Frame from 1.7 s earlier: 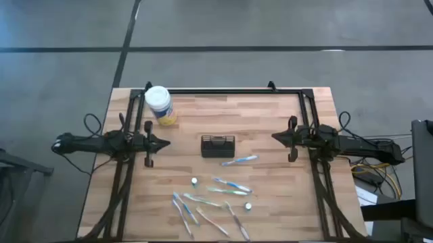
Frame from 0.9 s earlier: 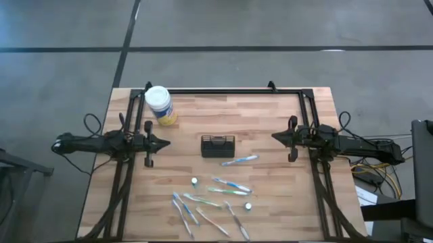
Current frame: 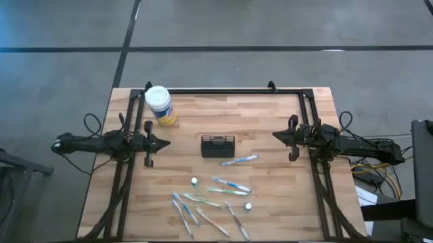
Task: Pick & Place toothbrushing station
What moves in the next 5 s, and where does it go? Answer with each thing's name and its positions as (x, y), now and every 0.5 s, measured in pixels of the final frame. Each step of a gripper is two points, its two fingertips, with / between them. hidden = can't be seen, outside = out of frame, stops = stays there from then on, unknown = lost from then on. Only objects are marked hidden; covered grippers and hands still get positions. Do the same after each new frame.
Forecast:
robot's right gripper: (272, 134)/(272, 134) (275, 129)/(275, 129) (266, 131)/(266, 130) (254, 161)/(253, 155) (248, 196)/(246, 182) (247, 210)/(244, 196) (248, 214)/(247, 200) (248, 214)/(246, 201) stops

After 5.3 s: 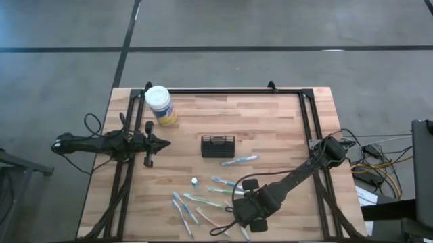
small teal mouthwash bottle: hidden hidden hidden (259, 147) (259, 148) (258, 151) (257, 146) (254, 136) hidden hidden hidden
robot's right gripper: (248, 211)/(247, 205) (246, 205)/(245, 201) (244, 172)/(243, 168) (266, 150)/(266, 146) (268, 148)/(268, 144) (267, 152)/(266, 148) (268, 150)/(267, 146) (253, 130)/(254, 126) (227, 132)/(225, 128) (221, 138)/(218, 135) (218, 143)/(214, 140)

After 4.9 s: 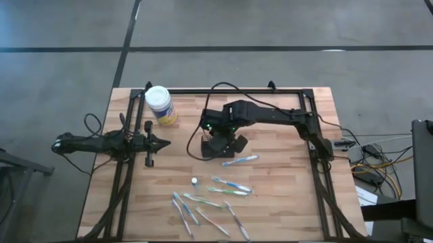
robot's right gripper: (218, 142)/(215, 140) (218, 147)/(214, 144) (220, 149)/(216, 147) (220, 150)/(216, 148) (221, 149)/(218, 147) (222, 149)/(218, 147) (223, 150)/(220, 149) (223, 150)/(220, 149) (222, 151)/(216, 148) (220, 147)/(214, 143) (226, 139)/(224, 137)

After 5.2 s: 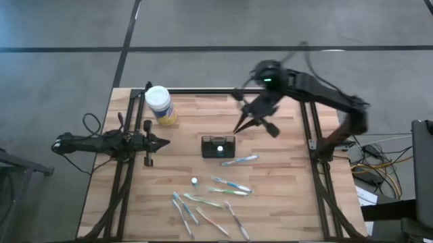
robot's left gripper: (170, 142)/(170, 143) (170, 141)/(170, 141) (170, 139)/(170, 140) (170, 139)/(170, 139) (170, 139)/(170, 139) (181, 145)/(181, 148) (195, 157)/(190, 168) (199, 178)/(192, 189) (198, 177)/(192, 188) stops
robot's right gripper: (236, 132)/(235, 132) (262, 123)/(262, 123) (265, 131)/(265, 131) (269, 135)/(269, 134) (266, 136)/(266, 135) stops

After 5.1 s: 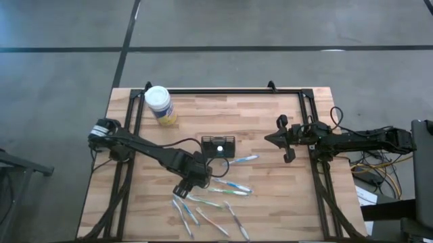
small teal mouthwash bottle: hidden hidden hidden (186, 173) (178, 163) (181, 158) (182, 153) (177, 150) (174, 142) (185, 139) (207, 142)
robot's left gripper: (199, 176)/(194, 185) (197, 178)/(195, 182) (195, 177)/(192, 181) (185, 166)/(182, 170) (173, 158)/(171, 162) (177, 151)/(176, 156) (174, 148)/(173, 152) (170, 145)/(169, 150) (168, 141)/(168, 146) (181, 134)/(180, 139) (205, 135)/(203, 139)

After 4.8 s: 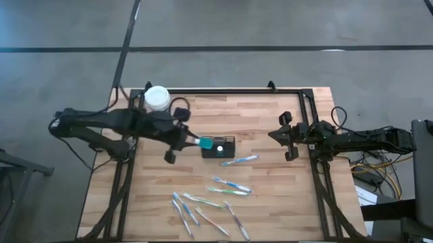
small teal mouthwash bottle: (204, 143) (211, 141) (215, 141) (216, 140) (216, 141) (216, 142) (215, 144) (214, 147) hidden hidden hidden
robot's left gripper: (198, 135)/(196, 141) (210, 137)/(207, 140) (214, 138)/(210, 141) (214, 138)/(210, 140) (215, 136)/(211, 139) (214, 141)/(210, 143) (213, 143)/(209, 145) (214, 145)/(210, 147) (214, 148)/(210, 150) stops

